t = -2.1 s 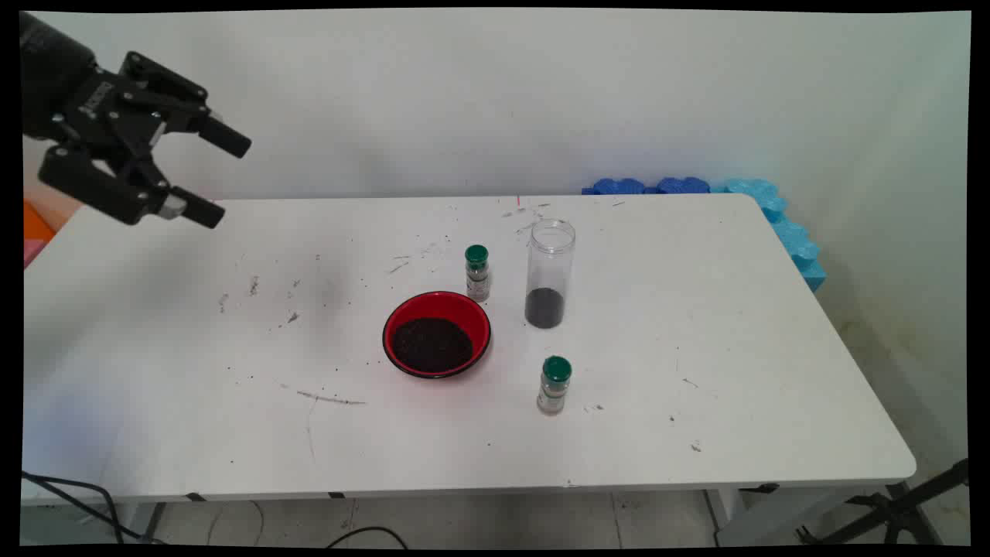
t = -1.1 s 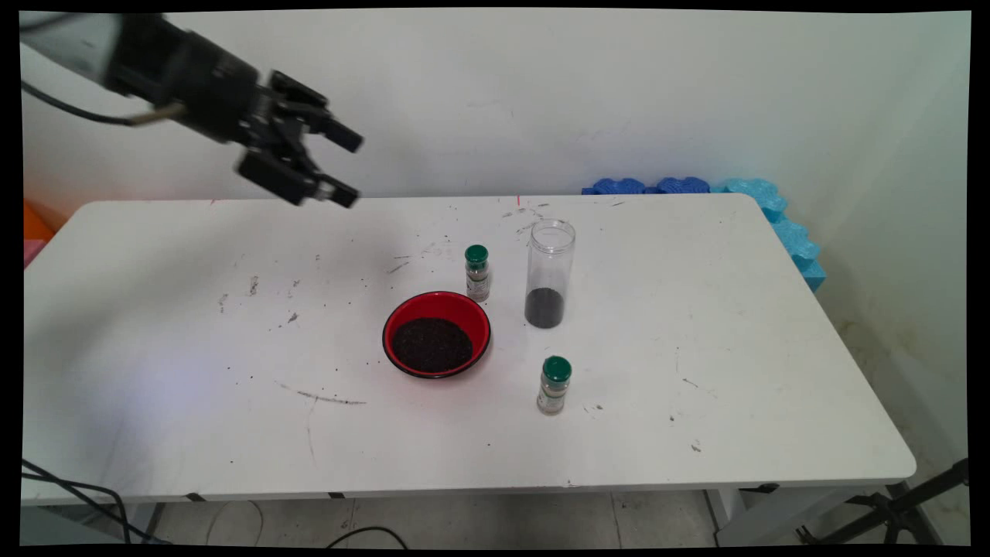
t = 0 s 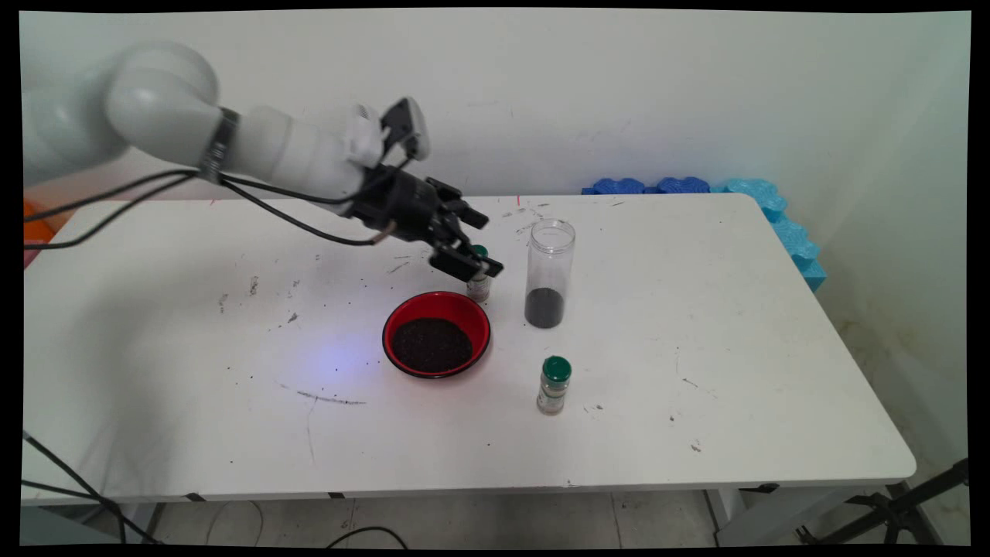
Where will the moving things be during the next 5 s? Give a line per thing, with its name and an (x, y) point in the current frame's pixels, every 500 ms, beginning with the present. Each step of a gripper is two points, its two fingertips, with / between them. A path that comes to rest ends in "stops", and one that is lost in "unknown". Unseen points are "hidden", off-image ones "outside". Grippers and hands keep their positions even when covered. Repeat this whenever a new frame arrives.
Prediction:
clear plastic jar with dark grains: (548, 274) (548, 274) (548, 274) (548, 274) (552, 272) (536, 258) (509, 239) (463, 240) (413, 264) (382, 295) (351, 325)
black two-finger gripper: (500, 271)/(486, 223) (536, 277)/(519, 234) (553, 278)/(535, 237) (560, 278)/(542, 240) (564, 273)/(551, 244) (549, 257)/(538, 228) (518, 238)/(510, 206) (470, 234)/(464, 204) (422, 252)/(417, 227) (393, 275)/(388, 258) (364, 297)/(360, 288)

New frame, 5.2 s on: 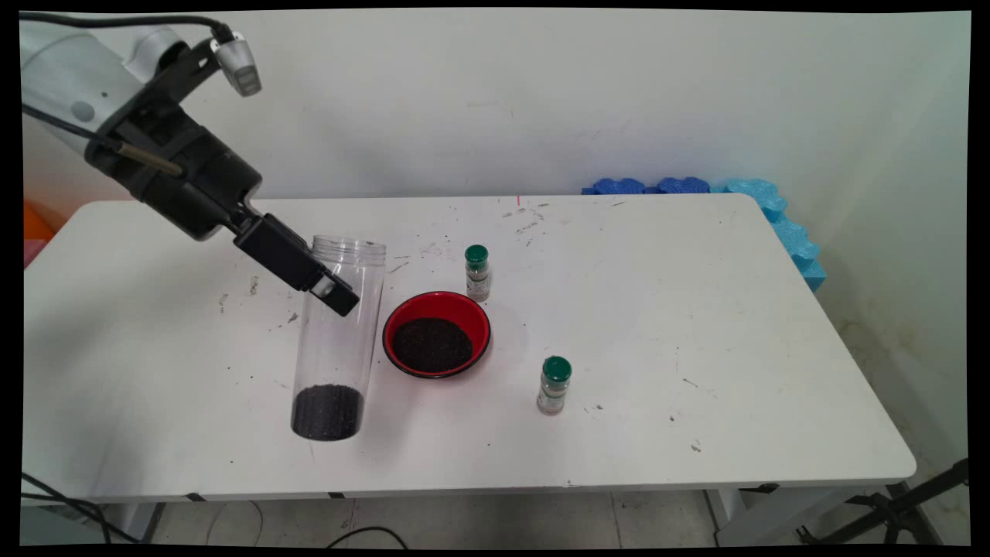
clear plastic jar with dark grains: (339, 337) (347, 338) (360, 335) (384, 328) (408, 315) (431, 296) (451, 275) (467, 256) (474, 244) (479, 232) (486, 217)
black two-finger gripper: (353, 306)/(348, 300) (364, 299)/(344, 307) (379, 288)/(348, 311) (397, 275)/(362, 311) (415, 262)/(379, 306) (431, 249)/(398, 301) (445, 235)/(417, 291) (452, 224)/(432, 279) (455, 223)/(439, 273) (459, 217)/(446, 265) (464, 209)/(453, 255)

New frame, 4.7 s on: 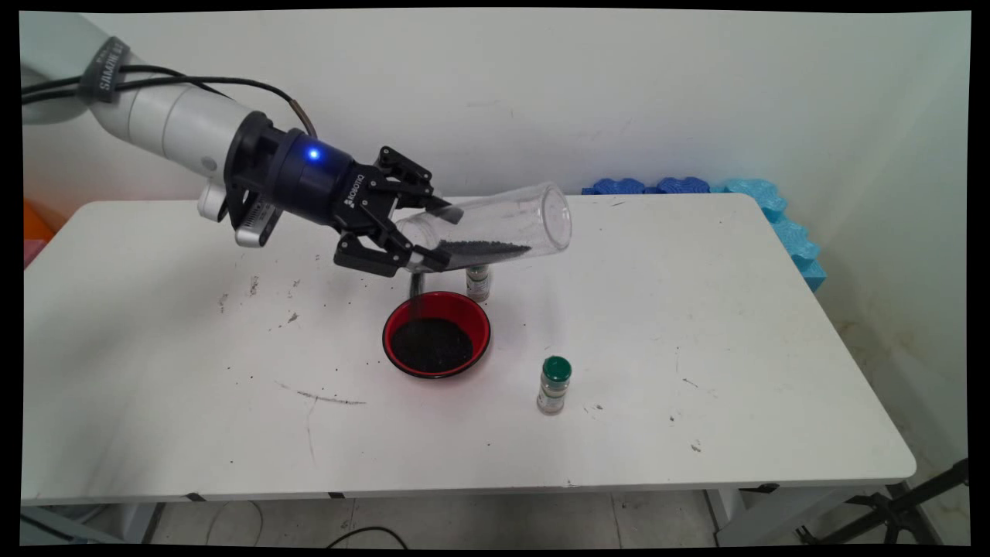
clear plastic jar with dark grains: (481, 227) (489, 212) (494, 198) (499, 185) (499, 179) (498, 175) (494, 178) (485, 195) (475, 224) (472, 248) (472, 258)
black two-finger gripper: (461, 215)/(449, 263) (465, 206)/(455, 251) (468, 196)/(460, 240) (471, 185)/(465, 230) (471, 180)/(466, 225) (470, 177)/(466, 221) (466, 179)/(462, 224) (460, 187)/(449, 234) (458, 194)/(442, 253) (464, 203)/(441, 259) (470, 204)/(444, 251)

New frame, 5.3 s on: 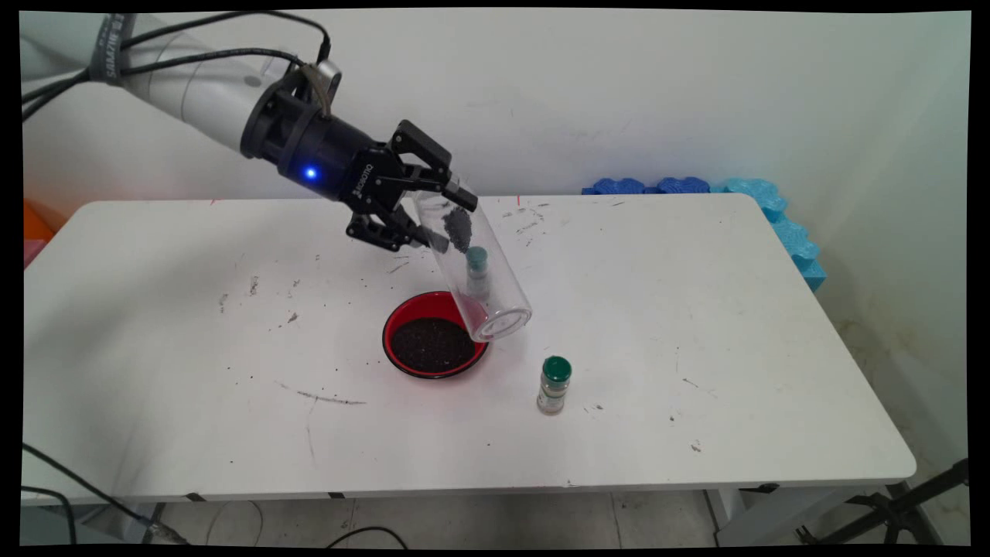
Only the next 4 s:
clear plastic jar with dark grains: (472, 263) (473, 249) (475, 226) (483, 210) (491, 199) (499, 192) (518, 192) (531, 204) (538, 231)
black two-finger gripper: (473, 204)/(445, 246) (482, 198)/(454, 226) (491, 190)/(472, 200) (495, 186)/(489, 178) (502, 185)/(494, 162) (512, 184)/(504, 156) (529, 187)/(519, 158) (543, 201)/(531, 172) (552, 226)/(538, 198)

